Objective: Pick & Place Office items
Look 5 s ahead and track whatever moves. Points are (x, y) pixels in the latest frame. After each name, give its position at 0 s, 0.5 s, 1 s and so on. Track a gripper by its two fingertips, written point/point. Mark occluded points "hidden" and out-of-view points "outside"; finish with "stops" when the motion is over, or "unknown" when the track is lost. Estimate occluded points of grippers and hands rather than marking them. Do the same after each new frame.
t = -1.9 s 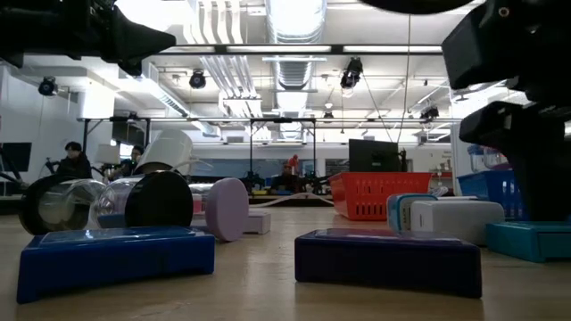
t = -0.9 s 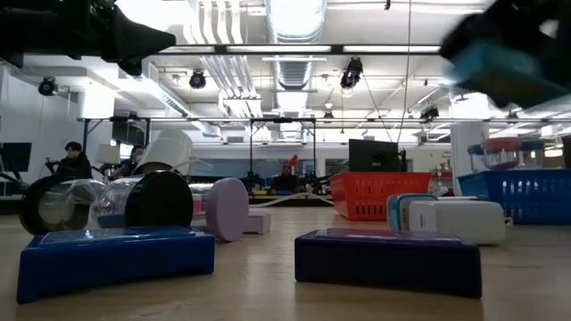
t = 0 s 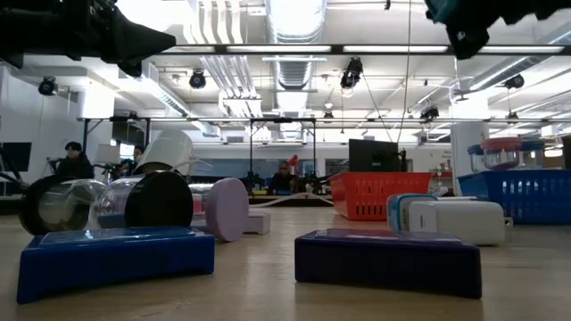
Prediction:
teal stamp pad: (441, 2) (455, 25) (457, 32) (420, 36) (380, 76) (378, 127) (377, 178) (377, 209) stops
robot's right gripper: outside/(430, 13) (463, 27)/(451, 41) (463, 50)/(453, 63) (426, 44)/(422, 53) (368, 92)/(365, 97) (377, 169)/(373, 169) (383, 188)/(377, 188) (388, 203)/(382, 201) (386, 173)/(379, 174) (384, 53)/(378, 61) (432, 24)/(432, 25)

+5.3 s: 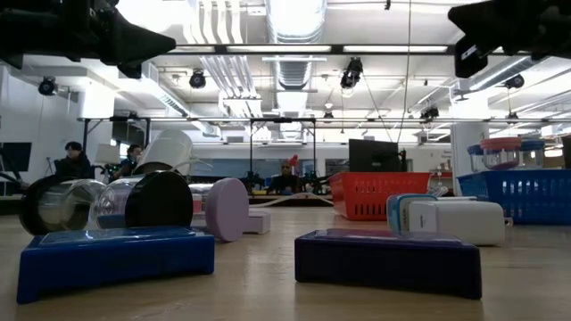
robot's left gripper: (175, 44)/(175, 43) (175, 46)/(175, 46) (176, 50)/(176, 50) (177, 45)/(177, 45) (179, 36)/(179, 35) (181, 30)/(181, 29) (184, 28)/(184, 28) (191, 30)/(191, 30) (193, 37)/(193, 37) (214, 51)/(214, 51) (194, 40)/(194, 39)
robot's right gripper: (448, 16)/(448, 16) (475, 6)/(475, 6) (464, 38)/(464, 38) (465, 32)/(465, 32) (466, 26)/(466, 26) (466, 23)/(466, 23) (465, 25)/(465, 25) (456, 38)/(456, 38) (454, 39)/(454, 39) (446, 50)/(446, 50) (441, 54)/(441, 54)

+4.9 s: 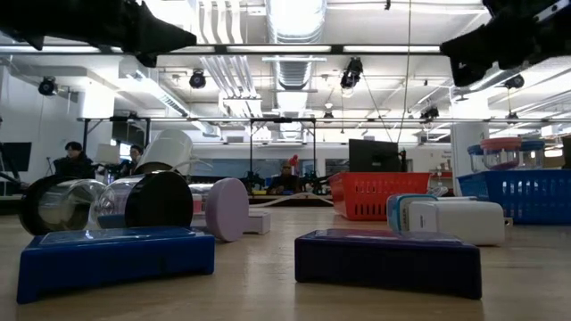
small white and purple stamp: hidden hidden hidden hidden hidden hidden (519, 43) (507, 34) (487, 18) hidden hidden
robot's left gripper: (196, 40)/(196, 39) (193, 44)/(193, 44) (193, 46)/(192, 45) (192, 48)/(192, 47) (192, 48)/(192, 47) (193, 46)/(192, 46) (192, 46)/(192, 46) (192, 46)/(192, 46) (192, 46)/(192, 46) (210, 45)/(209, 45) outside
robot's right gripper: (440, 51)/(440, 51) (463, 78)/(461, 79) outside/(538, 99) outside outside outside outside outside (485, 10)/(472, 23) outside outside

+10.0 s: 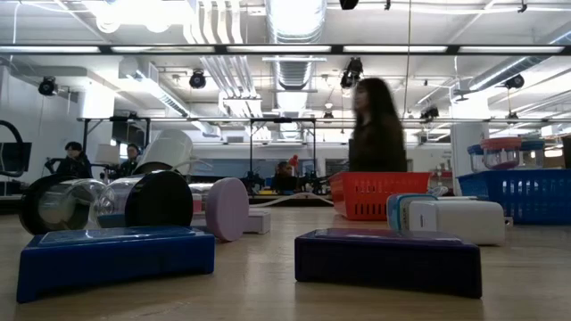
small white and purple stamp: hidden hidden hidden (180, 49) (175, 78) (174, 87) (176, 93) (178, 100) (177, 114) (171, 142) (167, 158)
robot's left gripper: outside outside outside (180, 54)/(181, 52) (177, 77)/(177, 73) (174, 88)/(174, 81) (177, 100)/(179, 94) (178, 103)/(181, 97) (181, 96)/(183, 88) (167, 130)/(170, 126) (165, 168)/(170, 167)
robot's right gripper: outside outside outside (450, 29)/(445, 35) (452, 58)/(452, 58) (454, 33)/(454, 33) (453, 35)/(453, 35) (452, 38)/(452, 38) stops

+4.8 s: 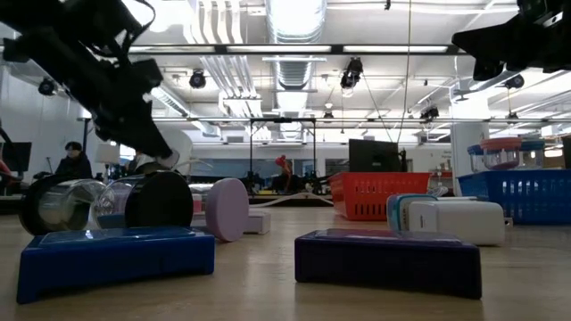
robot's left gripper: (166, 156)/(171, 154) (169, 180)/(174, 179) (173, 191)/(178, 192) (173, 191)/(179, 193) (181, 184)/(186, 185) (184, 180)/(190, 180) (210, 87)/(208, 80) (206, 22)/(205, 21) (197, 78)/(197, 78) (175, 109)/(175, 109) (177, 112)/(177, 112)

